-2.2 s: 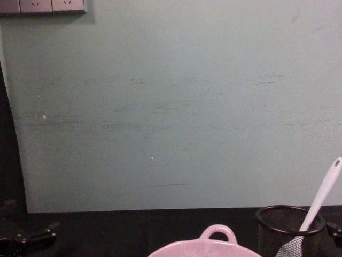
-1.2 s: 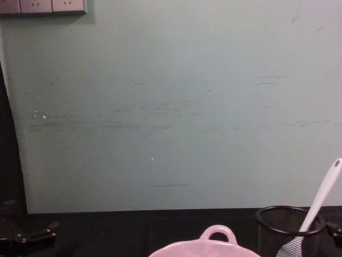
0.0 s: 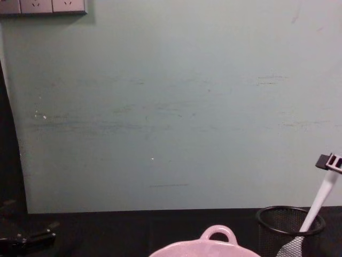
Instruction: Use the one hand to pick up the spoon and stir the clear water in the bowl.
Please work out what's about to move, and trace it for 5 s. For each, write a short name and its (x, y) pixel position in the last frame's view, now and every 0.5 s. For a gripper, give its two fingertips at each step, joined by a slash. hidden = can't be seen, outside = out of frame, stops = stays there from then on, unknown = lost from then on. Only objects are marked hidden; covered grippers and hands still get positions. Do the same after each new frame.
white silicone spatula: (309, 220) (309, 220) (308, 211) (307, 200) (305, 185) (297, 150) (295, 144) (286, 144) (236, 152) (181, 196) (179, 222)
robot's right gripper: (322, 161)/outside (312, 158)/(337, 182) (320, 160)/(333, 173) (327, 159)/(331, 163) (319, 113)/(323, 115) (295, 71)/(300, 72) (293, 73)/(298, 73) (294, 73)/(298, 73) (230, 72)/(234, 73) (169, 126)/(174, 126) (160, 152)/(165, 151)

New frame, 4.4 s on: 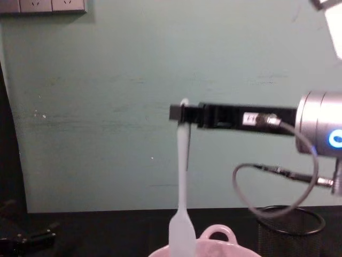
white silicone spatula: (183, 186) (177, 224) (184, 220) (177, 226) (170, 232) (184, 225) (220, 215) (223, 217) (202, 224) (181, 230) (226, 217)
robot's right gripper: (175, 110)/(180, 110) (161, 151)/(166, 150) (188, 148)/(193, 147) (218, 149)/(222, 148) (162, 157)/(167, 155) (163, 154)/(168, 153) (225, 145)/(229, 144) (212, 153)/(217, 152) (149, 157)/(155, 155) (167, 155)/(172, 154) (220, 148)/(224, 147)

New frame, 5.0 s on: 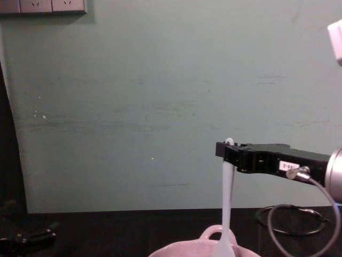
white silicone spatula: (226, 217) (221, 238) (167, 243) (190, 226) (217, 221) (206, 225) (169, 232) (198, 216) (230, 223) (189, 237) (203, 226)
robot's right gripper: (220, 148)/(224, 147) (206, 157)/(211, 155) (149, 161)/(155, 159) (169, 153)/(174, 152) (213, 145)/(217, 144) (197, 155)/(202, 153) (157, 152)/(162, 151) (189, 147)/(193, 146) (219, 149)/(224, 148) (177, 156)/(182, 154) (153, 156)/(158, 155)

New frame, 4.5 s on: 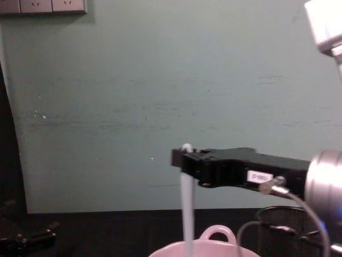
white silicone spatula: (189, 237) (203, 226) (217, 215) (214, 221) (188, 233) (176, 230) (205, 217) (206, 218) (165, 238) (192, 196) (219, 154)
robot's right gripper: (177, 156)/(182, 154) (153, 156)/(158, 155) (198, 146)/(203, 145) (211, 146)/(216, 145) (165, 154)/(171, 152) (148, 154)/(154, 152) (188, 147)/(192, 146) (211, 146)/(216, 145) (147, 159)/(152, 157) (148, 132)/(154, 131) (191, 75)/(197, 74)

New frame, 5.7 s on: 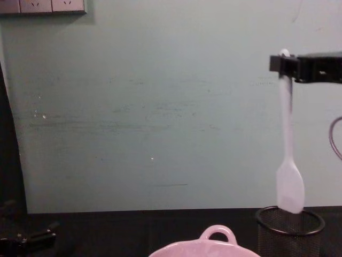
white silicone spatula: (288, 137) (290, 176) (297, 204) (298, 210) (302, 215) (306, 219) stops
robot's right gripper: (274, 63)/(279, 62) (286, 104)/(291, 104) (301, 137)/(305, 138) (310, 145)/(314, 147) (310, 150)/(323, 159) (316, 152)/outside outside outside (340, 222)/outside (330, 235)/outside (330, 235)/outside

